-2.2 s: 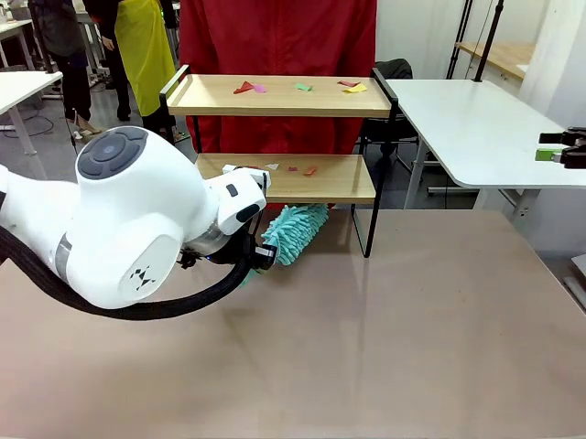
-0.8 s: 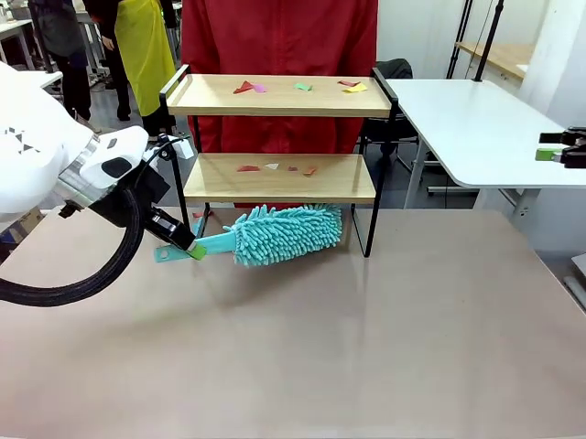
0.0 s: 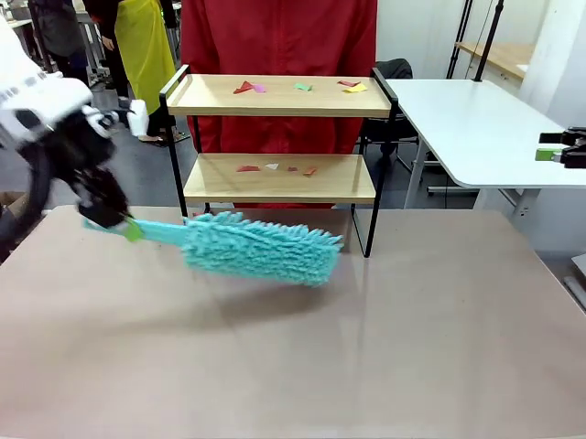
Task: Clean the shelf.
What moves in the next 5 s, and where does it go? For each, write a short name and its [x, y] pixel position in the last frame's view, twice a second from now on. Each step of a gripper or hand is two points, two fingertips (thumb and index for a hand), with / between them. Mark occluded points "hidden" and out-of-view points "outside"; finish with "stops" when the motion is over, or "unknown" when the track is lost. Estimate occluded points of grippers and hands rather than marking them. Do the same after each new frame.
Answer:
turquoise microfiber duster: [220, 244] [112, 221] [99, 218] [87, 214] [84, 213] [84, 213] [84, 213] [84, 213] [84, 213] [104, 196] [153, 152]
person's hand: outside outside outside outside outside [315, 154]/[320, 163] [277, 52]/[273, 59] [273, 68]/[272, 78] stops
robot's left gripper: [143, 240]/[143, 236] [14, 184]/[18, 179] outside outside outside outside outside outside outside outside [2, 152]/[8, 148]

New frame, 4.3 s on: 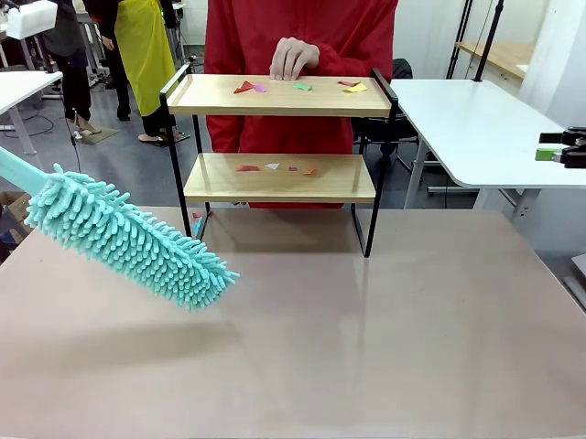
turquoise microfiber duster: [84, 213] [133, 169] [182, 126] hidden hidden [399, 0] [399, 0] [387, 3] [366, 7] [375, 26] [383, 46]
robot's left gripper: outside outside [45, 116]/[50, 113] outside outside outside outside outside outside [407, 21]/[396, 23] [405, 51]/[395, 53]

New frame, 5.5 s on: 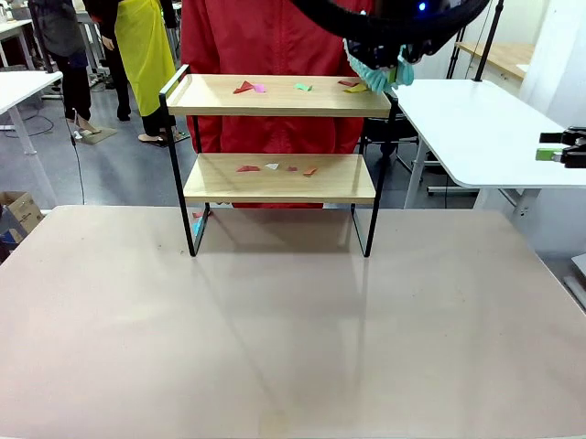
turquoise microfiber duster: [383, 62] [381, 80] [379, 86] [354, 81] [308, 80] [261, 82] [203, 79] [154, 48] [138, 16] [150, 11] [162, 6]
red triangular paper scrap: [244, 88] [244, 88] [244, 88] [244, 88] [240, 88] [224, 90] [190, 114] [184, 152] [194, 175] stops
pink paper scrap: [259, 89] [259, 89] [259, 89] [259, 89] [256, 88] [228, 87] [181, 114] [162, 188] [162, 243] stops
green paper scrap: [303, 88] [303, 88] [303, 88] [303, 87] [277, 86] hidden hidden hidden hidden hidden hidden
thin red paper scrap: [348, 83] [347, 83] [344, 81] [323, 79] [280, 78] hidden hidden hidden hidden hidden hidden
yellow paper scrap: [355, 89] [351, 89] [347, 88] [326, 87] [284, 85] hidden hidden hidden [184, 80] stops
robot's left gripper: [404, 76]/[395, 78] [406, 103]/[397, 105] [402, 112]/[393, 114] [374, 97]/[366, 99] [322, 96]/[313, 97] [275, 106]/[267, 106] [209, 102]/[200, 101] [117, 53]/[106, 50] [127, 41]/[116, 39] [131, 42]/[121, 40] [150, 23]/[140, 23]

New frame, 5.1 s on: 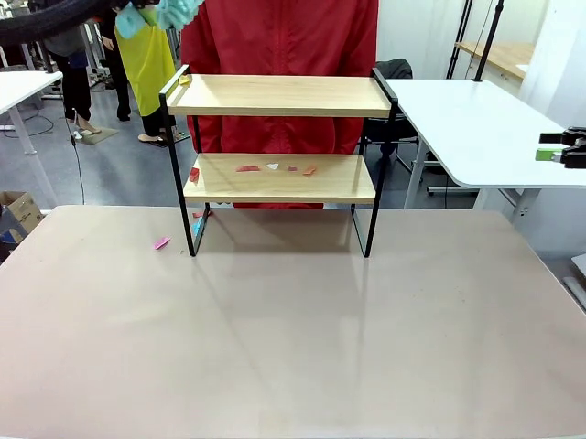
turquoise microfiber duster: [165, 5] [201, 7] [215, 26] [192, 110] [169, 198] [150, 251] [148, 261] stops
person's hand: outside outside outside outside outside outside outside outside [296, 135]/[299, 145] [285, 141]/[288, 154] [281, 146]/[285, 157]
robot's left gripper: [153, 21]/[143, 21] [161, 20]/[153, 21] [124, 54]/[121, 52] [96, 80]/[97, 75] [63, 156]/[68, 151] [58, 206]/[63, 201] [62, 213]/[66, 208] stops

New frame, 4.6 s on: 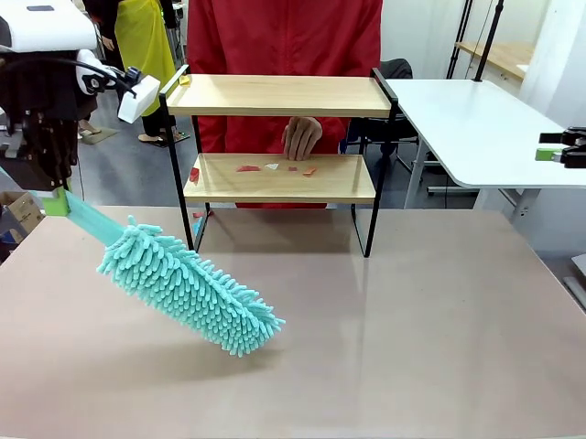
turquoise microfiber duster: [148, 262] [148, 262] [148, 262] [183, 249] [247, 225] [278, 198] [294, 171] [313, 162] [330, 166] [335, 169] [339, 174]
person's hand: [283, 143]/[286, 156] [280, 146]/[285, 157] [281, 147]/[285, 157] [287, 147]/[290, 158] [314, 151]/[318, 161] outside outside outside outside outside outside
robot's left gripper: [60, 213]/[65, 208] [60, 213]/[65, 208] [60, 213]/[65, 208] [92, 210]/[96, 206] [176, 209]/[176, 205] [226, 205]/[220, 202] [257, 174]/[250, 173] [296, 180]/[288, 179] [325, 183]/[317, 182] [335, 181]/[327, 181] [354, 199]/[346, 199]

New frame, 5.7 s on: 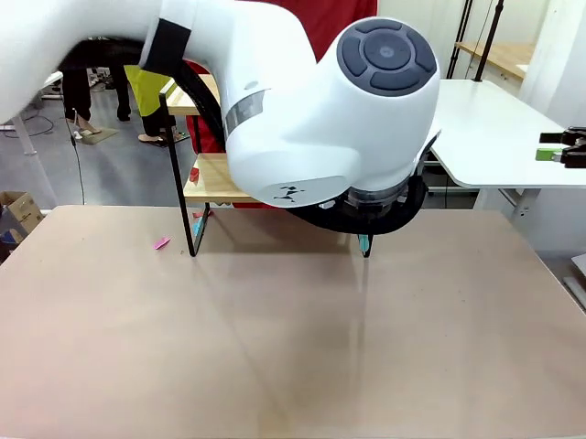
turquoise microfiber duster: [346, 187] [345, 187] [299, 185] [266, 184] [241, 183] [217, 182] [222, 177] [256, 177] [283, 180] [261, 199] [214, 233]
red triangular paper scrap: [194, 175] [194, 175] hidden hidden hidden hidden [192, 222] hidden hidden hidden hidden
robot's left gripper: [366, 227]/[358, 227] [364, 229]/[356, 229] [312, 228]/[304, 228] [241, 231]/[234, 231] [179, 232]/[171, 231] [186, 224]/[178, 223] [218, 212]/[210, 211] [227, 212]/[220, 209] [237, 212]/[232, 209] [190, 227]/[187, 224] [134, 243]/[133, 239]

